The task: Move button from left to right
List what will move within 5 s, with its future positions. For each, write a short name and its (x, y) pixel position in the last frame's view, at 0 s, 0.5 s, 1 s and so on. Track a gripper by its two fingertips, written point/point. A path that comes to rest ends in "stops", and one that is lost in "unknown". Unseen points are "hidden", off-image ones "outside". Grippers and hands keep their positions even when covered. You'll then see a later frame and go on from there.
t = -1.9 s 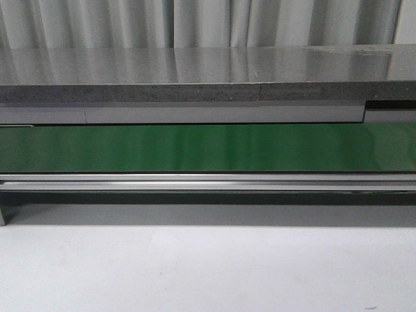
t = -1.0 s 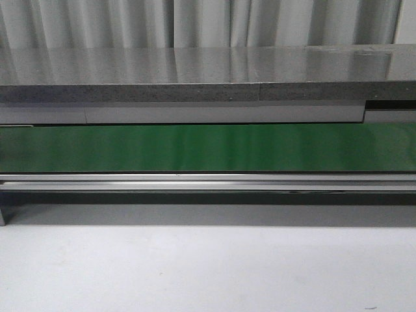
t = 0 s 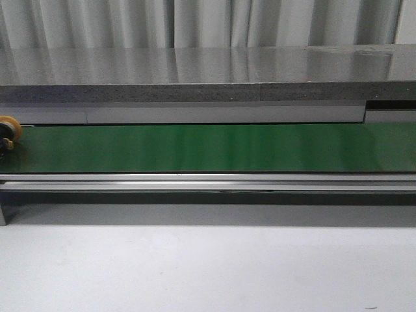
yellow-capped black push button: (3, 138) (29, 139) (56, 140) (83, 141) (112, 141) (145, 140) (177, 140) (210, 140) (242, 140) (274, 140) (307, 140)
robot's right gripper: outside outside outside outside outside outside outside outside outside outside (376, 63)/outside

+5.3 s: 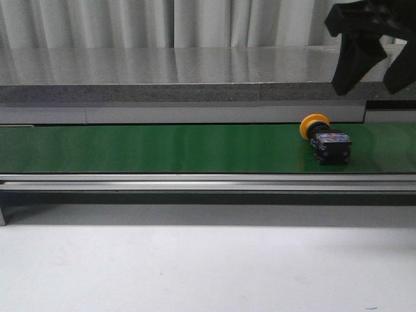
yellow-capped black push button: (326, 140) (355, 139) (372, 136) (380, 133) hidden hidden hidden hidden hidden hidden hidden
robot's right gripper: (337, 88)/(380, 91) (330, 132)/(371, 133) (338, 143)/(365, 142) outside outside outside outside outside outside outside outside

